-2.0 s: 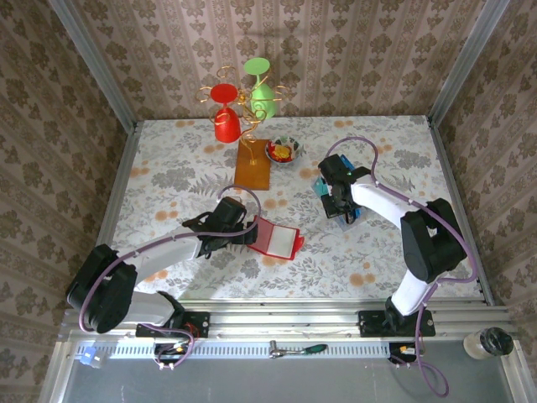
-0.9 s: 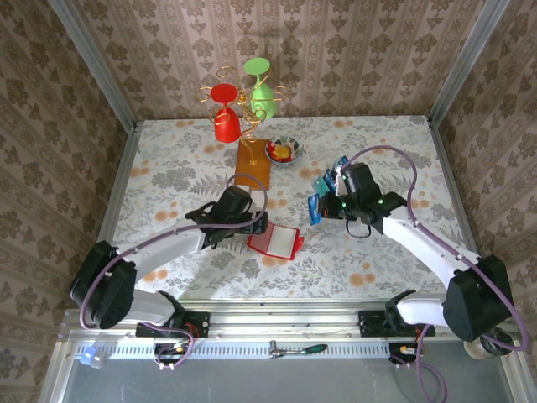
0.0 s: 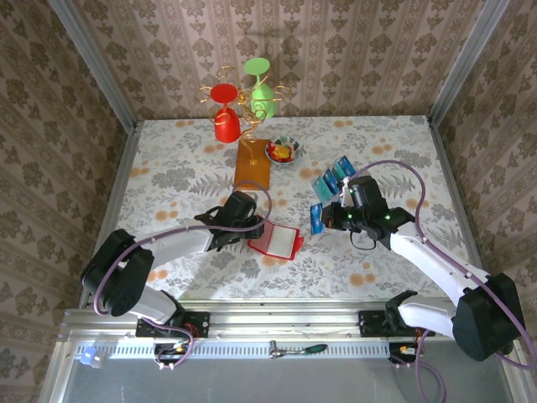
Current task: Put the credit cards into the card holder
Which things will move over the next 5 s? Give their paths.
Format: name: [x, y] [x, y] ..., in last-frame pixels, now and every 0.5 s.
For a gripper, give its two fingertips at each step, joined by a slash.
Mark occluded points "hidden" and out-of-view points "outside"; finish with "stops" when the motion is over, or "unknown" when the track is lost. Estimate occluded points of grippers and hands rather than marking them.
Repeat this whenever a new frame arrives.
blue credit card: [317, 218] [309, 218] [296, 226] [280, 233] [271, 234] [270, 236] [271, 235] [277, 237] stops
robot's left gripper: [252, 224]/[260, 225] [254, 229]/[255, 229] [242, 231]/[264, 231] [230, 228]/[258, 229] [220, 231]/[248, 230] [220, 235]/[249, 236] [224, 239]/[252, 243] [222, 238]/[251, 242] [218, 242]/[247, 245] stops
robot's right gripper: [322, 216]/[322, 216] [315, 215]/[315, 215] [303, 222]/[303, 222] [283, 231]/[283, 231] [276, 231]/[276, 231] [275, 233]/[275, 233] [275, 233]/[275, 233] [278, 227]/[278, 227] [286, 230]/[286, 230] stops

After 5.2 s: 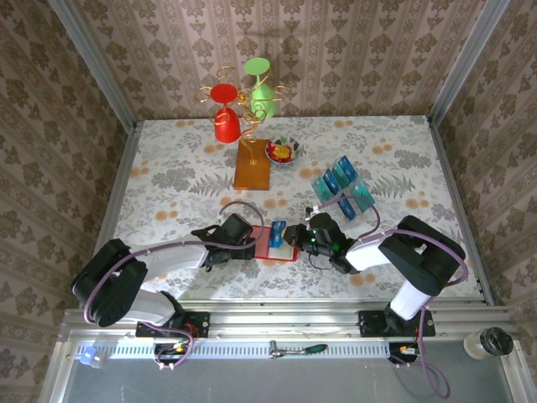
blue credit card: [277, 234] [276, 234] [275, 238] [275, 240] [274, 242] [274, 242] [271, 243] [269, 243] [269, 243] [263, 242] [262, 242]
robot's right gripper: [284, 232]/[284, 232] [282, 233]/[282, 233] [282, 237]/[282, 237] [281, 240]/[281, 240] [282, 241]/[282, 241] [281, 241]/[281, 241] [277, 242]/[277, 242] [277, 229]/[285, 233] [274, 237]/[274, 237] [267, 240]/[267, 240] [269, 238]/[269, 238]

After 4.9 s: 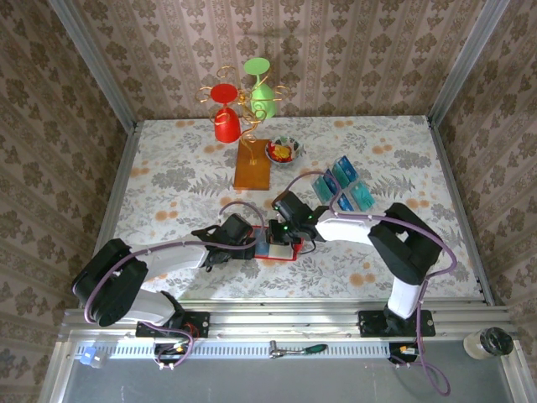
robot's left gripper: [218, 243]/[247, 245] [218, 243]/[247, 245] [218, 243]/[247, 245] [215, 240]/[244, 240] [212, 242]/[241, 242] [212, 244]/[241, 244] [212, 244]/[241, 244] [212, 244]/[241, 244] [212, 244]/[241, 244] [206, 239]/[235, 236] [207, 234]/[236, 231]
robot's right gripper: [268, 239]/[268, 239] [270, 240]/[270, 240] [269, 241]/[269, 241] [268, 241]/[268, 241] [268, 240]/[268, 240] [266, 242]/[266, 242] [267, 244]/[267, 244] [265, 245]/[265, 245] [264, 244]/[264, 244] [263, 252]/[266, 253] [287, 242]/[297, 244]

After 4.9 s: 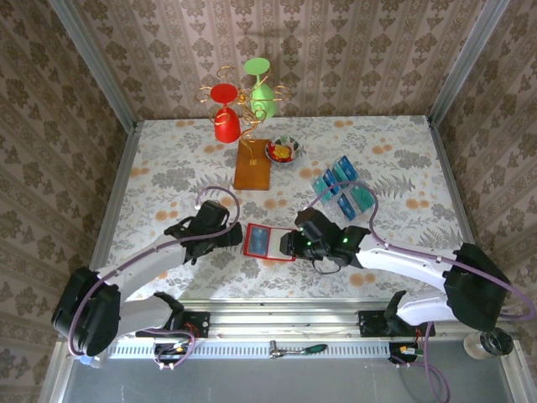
robot's left gripper: [206, 234]/[235, 231] [224, 229]/[254, 229] [234, 229]/[263, 231] [239, 231]/[268, 235] [243, 229]/[271, 234] [243, 236]/[270, 241] [243, 237]/[269, 242] [243, 237]/[269, 242] [242, 237]/[269, 242] [241, 237]/[269, 242] [235, 229]/[264, 233]
robot's right gripper: [283, 246]/[293, 247] [286, 227]/[287, 228] [286, 232]/[286, 232] [288, 231]/[288, 231] [284, 232]/[284, 232] [282, 232]/[282, 232] [278, 231]/[288, 233] [277, 231]/[287, 234] [273, 229]/[283, 232] [272, 229]/[281, 233] [269, 228]/[277, 231]

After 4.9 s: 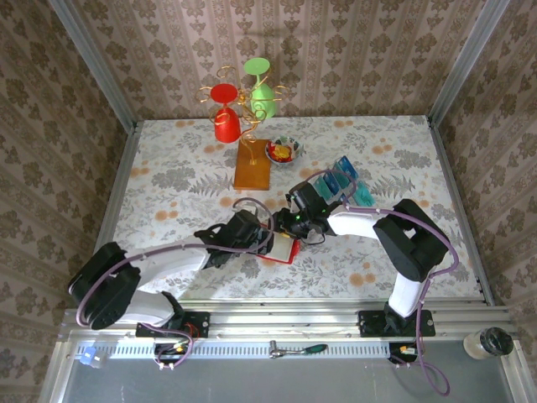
robot's left gripper: [239, 232]/[267, 237] [217, 227]/[246, 227] [210, 231]/[239, 230] [209, 233]/[238, 231] [215, 233]/[243, 232] [221, 231]/[249, 231] [222, 230]/[250, 230] [222, 230]/[250, 230] [222, 230]/[250, 230] [222, 230]/[250, 230] [230, 229]/[258, 231]
robot's right gripper: [269, 228]/[278, 231] [260, 222]/[269, 226] [251, 223]/[260, 227] [247, 218]/[257, 222] [271, 200]/[282, 203] [337, 195]/[346, 195] [347, 202]/[354, 201] [349, 202]/[351, 201] [344, 202]/[348, 202] [344, 202]/[345, 202] [344, 197]/[344, 197]

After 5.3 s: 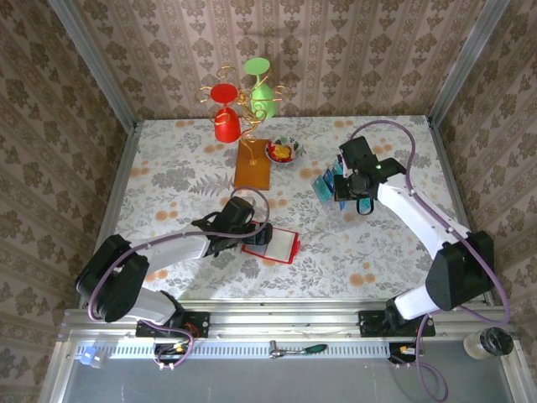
blue credit card: [340, 197] [340, 203] [326, 208] [301, 226] [293, 238] [285, 240] [283, 240] stops
robot's left gripper: [239, 227]/[267, 230] [250, 233]/[277, 238] [249, 237]/[277, 243] [235, 232]/[263, 237] [234, 237]/[261, 244] [230, 241]/[257, 248] [229, 241]/[257, 247] [227, 243]/[256, 247] stops
robot's right gripper: [343, 191]/[343, 191] [343, 197]/[343, 197] [331, 201]/[331, 201] [304, 226]/[304, 226] [299, 236]/[299, 236] [291, 239]/[291, 239] stops

